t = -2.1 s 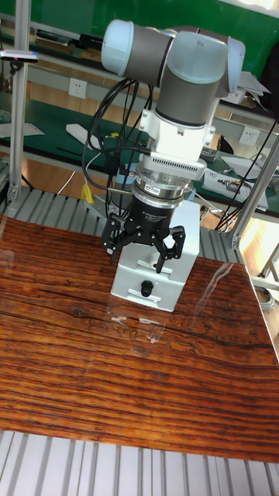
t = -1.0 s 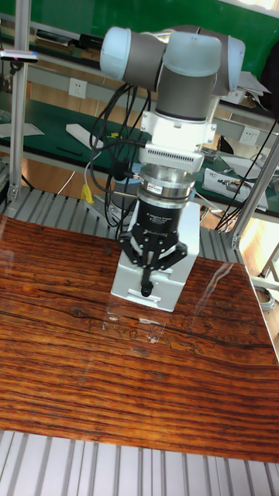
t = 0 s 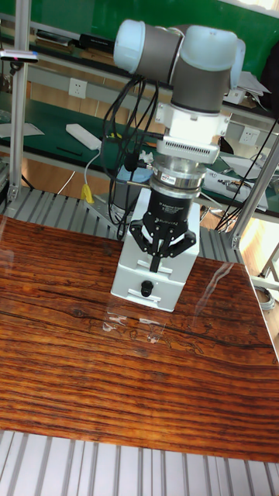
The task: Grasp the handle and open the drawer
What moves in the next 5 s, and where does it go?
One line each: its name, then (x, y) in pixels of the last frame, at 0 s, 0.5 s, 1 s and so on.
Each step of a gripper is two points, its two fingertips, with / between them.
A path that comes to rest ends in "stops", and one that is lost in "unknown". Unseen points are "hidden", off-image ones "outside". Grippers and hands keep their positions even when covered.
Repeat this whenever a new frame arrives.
black two-finger gripper: (151, 271)/(155, 272) (157, 264)/(161, 265) (157, 262)/(165, 263) (153, 262)/(166, 264) (150, 261)/(164, 264) (151, 261)/(166, 264) (151, 261)/(169, 264) (148, 262)/(165, 265) (148, 265)/(165, 267) (148, 267)/(164, 269) (148, 268)/(164, 270)

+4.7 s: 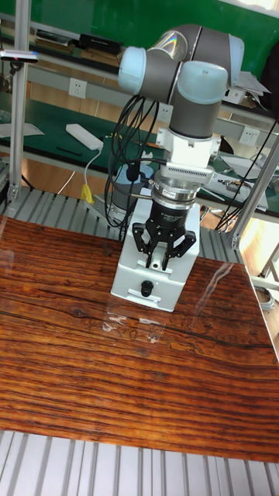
white drawer with white knob: (157, 258) (157, 258) (157, 258) (158, 259) (158, 259) (158, 260) (158, 262) (160, 265) (160, 267) (161, 270) (160, 275)
white plastic drawer cabinet: (157, 251) (157, 251) (157, 251) (157, 251) (157, 251) (157, 251) (158, 252) (159, 254) (159, 254) (159, 256) (159, 259)
black two-finger gripper: (147, 267)/(164, 270) (148, 268)/(164, 271) (148, 268)/(164, 271) (148, 269)/(164, 272) (149, 269)/(164, 272) (149, 270)/(164, 273) (149, 272)/(165, 275) (150, 276)/(167, 278) (150, 280)/(167, 283) (150, 285)/(167, 287) (150, 290)/(167, 292)

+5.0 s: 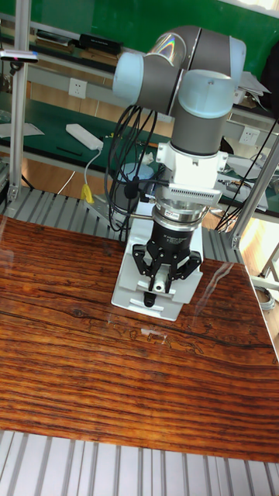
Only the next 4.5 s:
white drawer with white knob: (160, 275) (160, 277) (160, 280) (160, 282) (159, 284) (159, 285) stops
black two-finger gripper: (150, 290)/(167, 292) (149, 295)/(166, 298) (148, 299)/(166, 302) (147, 303)/(165, 306) (146, 308)/(164, 310) (145, 310)/(163, 313) (146, 311)/(164, 313) (146, 311)/(165, 313) (146, 311)/(167, 313) (152, 297)/(165, 299)

